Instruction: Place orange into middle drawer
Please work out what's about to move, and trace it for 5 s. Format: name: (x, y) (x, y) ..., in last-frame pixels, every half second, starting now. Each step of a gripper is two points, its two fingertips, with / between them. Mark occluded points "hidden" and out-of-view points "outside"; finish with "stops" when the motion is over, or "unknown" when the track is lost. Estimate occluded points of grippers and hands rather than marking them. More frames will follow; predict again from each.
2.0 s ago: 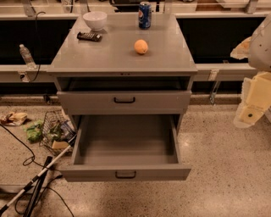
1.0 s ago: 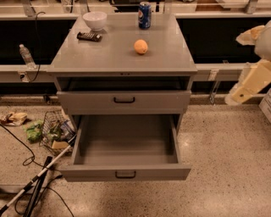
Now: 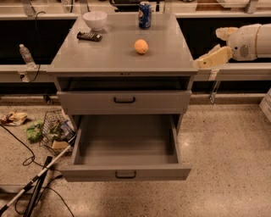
orange: (141, 47) (141, 47) (141, 47) (141, 47) (141, 47) (141, 47) (141, 47) (142, 46) (141, 50) (139, 55) (138, 56)
robot gripper: (194, 64)/(217, 33) (184, 62)/(208, 29) (164, 56)/(186, 24) (148, 53)/(169, 25) (137, 53)/(158, 29) (133, 52)/(148, 35) (133, 50)/(140, 42) (135, 49)/(140, 41) (134, 54)/(139, 44) (133, 60)/(136, 49) (132, 61)/(135, 51)

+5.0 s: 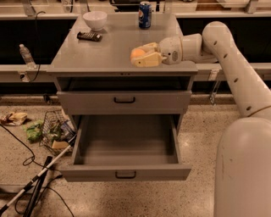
orange: (138, 56) (138, 54) (137, 56) (129, 92) (126, 117) (127, 122) (128, 125) (133, 134) (138, 143) (141, 149) (143, 150)
robot gripper: (132, 61)/(135, 51) (131, 59)/(135, 47) (128, 61)/(133, 50) (122, 96)/(127, 87) (119, 122)/(124, 112) (121, 127)/(126, 118) (122, 130)/(127, 121) (126, 139)/(131, 130) (131, 148)/(136, 139) (135, 154)/(140, 145) (137, 154)/(142, 146)

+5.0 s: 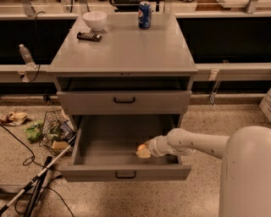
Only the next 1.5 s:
robot gripper: (137, 154)/(142, 146) (132, 157)/(145, 136) (135, 157)/(147, 137) (141, 155)/(148, 144)

